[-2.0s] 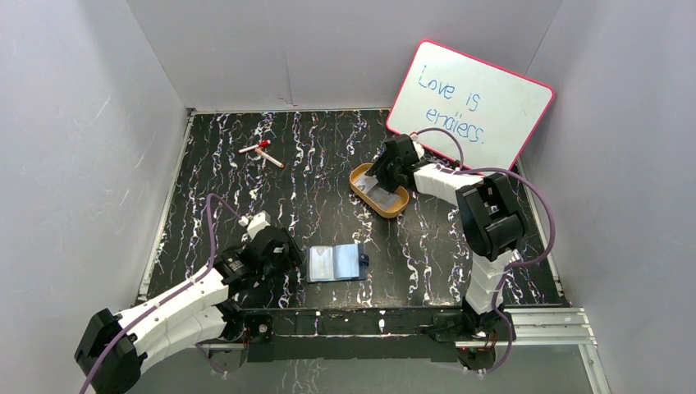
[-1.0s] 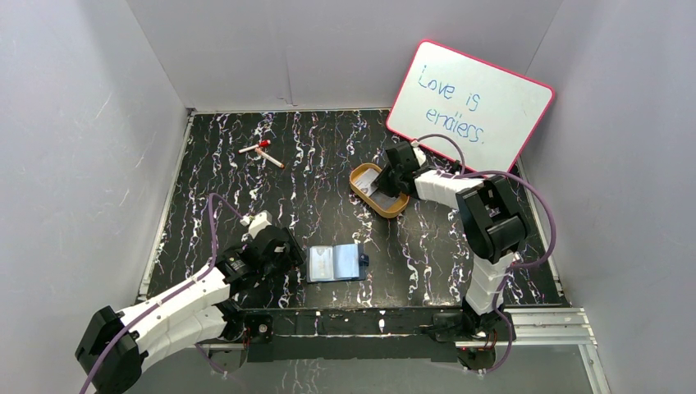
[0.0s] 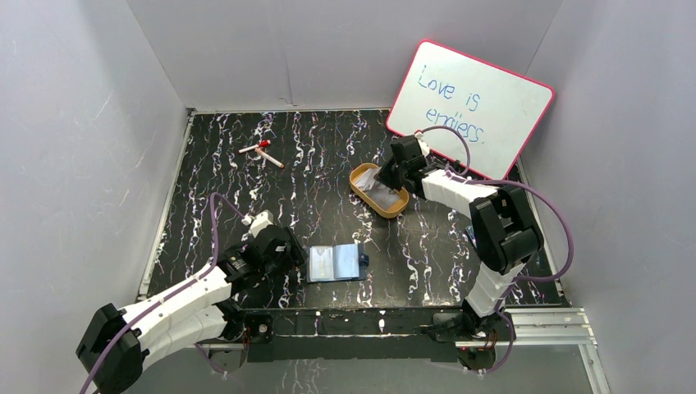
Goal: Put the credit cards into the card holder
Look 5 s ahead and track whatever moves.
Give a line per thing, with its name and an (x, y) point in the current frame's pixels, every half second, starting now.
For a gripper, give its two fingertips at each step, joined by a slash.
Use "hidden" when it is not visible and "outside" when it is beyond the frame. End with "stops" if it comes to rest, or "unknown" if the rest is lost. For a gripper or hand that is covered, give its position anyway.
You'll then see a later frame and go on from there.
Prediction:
blue card holder: (336, 262) (336, 262) (336, 262) (336, 262) (337, 262) (341, 263) (350, 262) (354, 264) (355, 265) (349, 266) (346, 267)
silver credit card: (375, 186) (370, 195) (356, 220) (346, 243) (350, 257) (352, 261) (353, 259) (354, 261) (356, 259) (358, 253) (350, 250)
robot's left gripper: (288, 263)/(306, 254) (286, 263)/(304, 253) (290, 262)/(309, 254) (302, 263)/(319, 256) (307, 263)/(323, 256) (313, 265)/(326, 260) (321, 266)/(325, 265) (323, 266)/(328, 264) (326, 263)/(327, 262) (318, 267)/(319, 267) (315, 267)/(316, 266)
robot's right gripper: (377, 177)/(377, 177) (380, 170)/(380, 170) (355, 210)/(355, 210) (346, 238)/(346, 238) (353, 253)/(353, 253) (357, 258)/(357, 258) (357, 257)/(357, 257) (357, 257)/(357, 257) (360, 255)/(360, 255) (361, 250)/(361, 250) (353, 247)/(353, 247)

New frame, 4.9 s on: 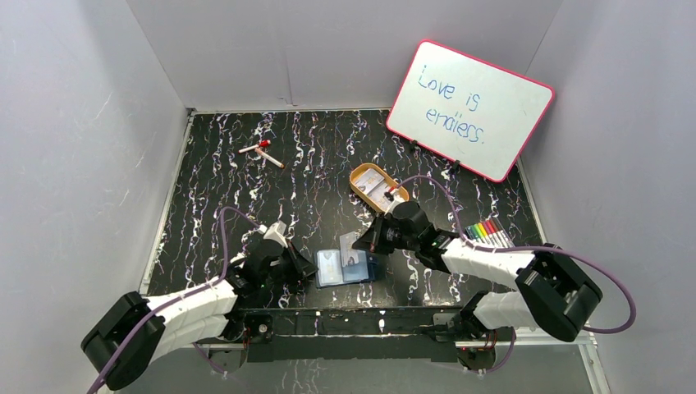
silver credit card: (350, 249) (349, 255) (347, 260) (346, 262) (344, 264) (341, 264) (337, 266) (332, 267) (328, 267) stops
robot's right gripper: (353, 245)/(353, 245) (350, 255)/(350, 255) (350, 257)/(350, 257) (348, 258)/(348, 258) (346, 260)/(346, 260) (344, 261)/(344, 261) (339, 262)/(344, 263) (332, 263)/(338, 264) (327, 264)/(333, 264) (321, 265)/(335, 263) (331, 258)/(346, 255)

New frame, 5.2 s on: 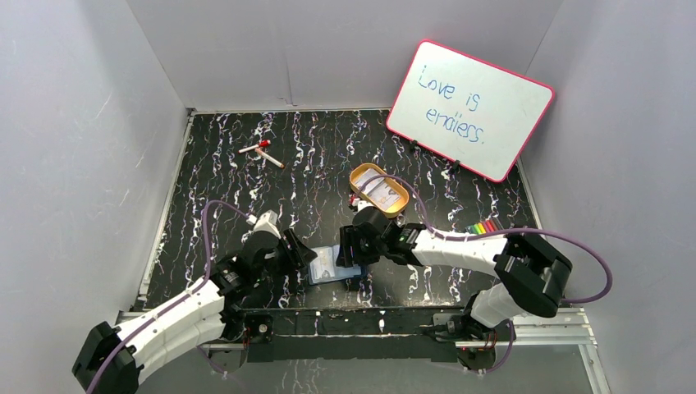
robot's left gripper: (302, 259)/(315, 253) (306, 257)/(317, 252) (310, 260)/(319, 255) (309, 261)/(319, 256) (307, 261)/(320, 256) (311, 254)/(325, 248) (309, 251)/(328, 244) (310, 250)/(329, 241) (307, 247)/(323, 241) (300, 248)/(316, 242) (302, 266)/(316, 261)
robot's right gripper: (337, 262)/(352, 260) (341, 262)/(354, 261) (334, 263)/(343, 262) (329, 264)/(335, 263) (319, 264)/(327, 263) (319, 265)/(327, 264) (318, 267)/(328, 264) (317, 268)/(327, 265) (332, 239)/(342, 237) (373, 181)/(383, 187) (369, 174)/(380, 183)

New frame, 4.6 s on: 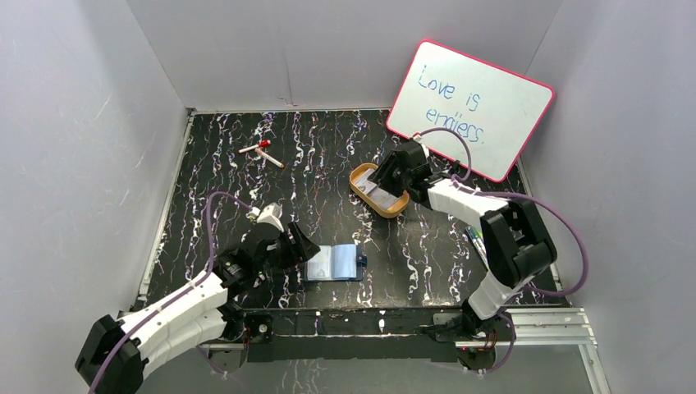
silver credit card: (377, 189) (377, 189) (377, 189) (377, 189) (377, 189) (377, 188) (375, 186) (374, 183) (373, 170) (378, 174) (381, 179)
robot's left gripper: (302, 253)/(318, 247) (302, 266)/(316, 260) (302, 267)/(316, 261) (302, 267)/(316, 261) (302, 267)/(316, 261) (303, 266)/(316, 261) (303, 266)/(316, 261) (303, 266)/(316, 261) (299, 259)/(313, 253) (294, 244)/(310, 237) (302, 228)/(320, 220)
robot's right gripper: (370, 177)/(381, 185) (369, 174)/(380, 183) (371, 180)/(381, 188) (373, 182)/(378, 186) (376, 185)/(379, 188) (377, 182)/(378, 183) (378, 179)/(378, 179) (378, 178)/(378, 178) (379, 163)/(379, 163) (376, 172)/(376, 172) (393, 180)/(393, 180)

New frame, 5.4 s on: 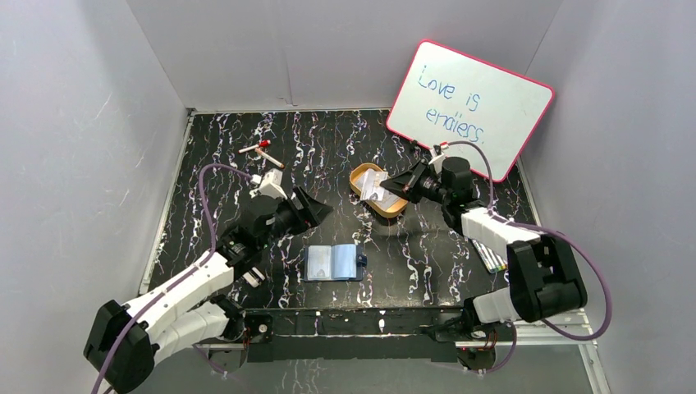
silver credit card: (373, 185) (374, 194) (371, 198) (369, 199) (368, 200) (365, 200) (358, 198) (352, 195) (353, 204) (353, 206) (350, 219)
gray card with black stripe: (372, 186) (370, 197) (367, 200) (366, 201) (365, 202) (366, 205) (373, 231) (380, 276) stops
robot's left gripper: (313, 214)/(331, 207) (331, 188)/(338, 186) (352, 197)/(353, 196) (356, 201)/(356, 201) (362, 202)/(362, 202) (361, 203)/(361, 203) (360, 201)/(360, 200) (350, 196)/(350, 196) (351, 207)/(351, 207) (351, 207)/(351, 207) (330, 214)/(338, 210)
robot's right gripper: (382, 183)/(382, 183) (382, 191)/(382, 191) (379, 194)/(379, 194) (377, 194)/(377, 194) (375, 196)/(375, 196) (374, 198)/(374, 198) (374, 199)/(374, 199) (374, 201)/(375, 203) (362, 199)/(364, 199) (359, 203)/(359, 203) (356, 211)/(356, 211)

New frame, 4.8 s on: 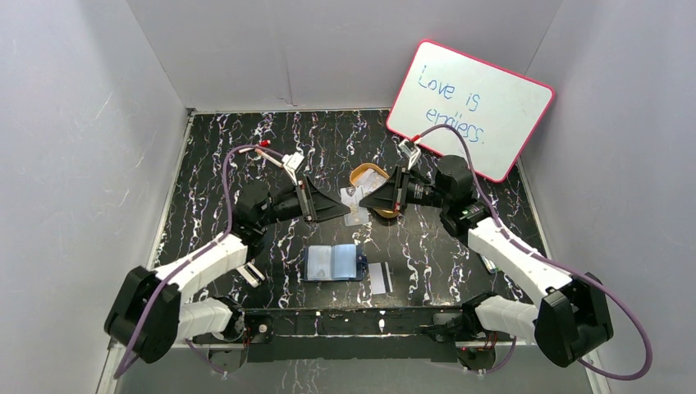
silver credit card: (355, 206) (343, 240) (339, 257) (337, 258) (335, 259) (333, 262) (332, 263) (331, 264) (328, 265) (323, 265) (321, 266)
robot's left gripper: (347, 210)/(350, 208) (303, 241)/(318, 233) (294, 261)/(310, 252) (296, 265)/(310, 255) (297, 265)/(310, 256) (299, 265)/(310, 257) (302, 265)/(304, 264) stops
robot's right gripper: (359, 202)/(359, 202) (344, 246)/(344, 246) (342, 255)/(342, 255) (341, 254)/(341, 254) (338, 254)/(338, 254) (337, 257)/(337, 257) (334, 260)/(334, 260) (334, 261)/(334, 261) (328, 261)/(335, 263) (324, 263)/(331, 265) (315, 264)/(325, 266)

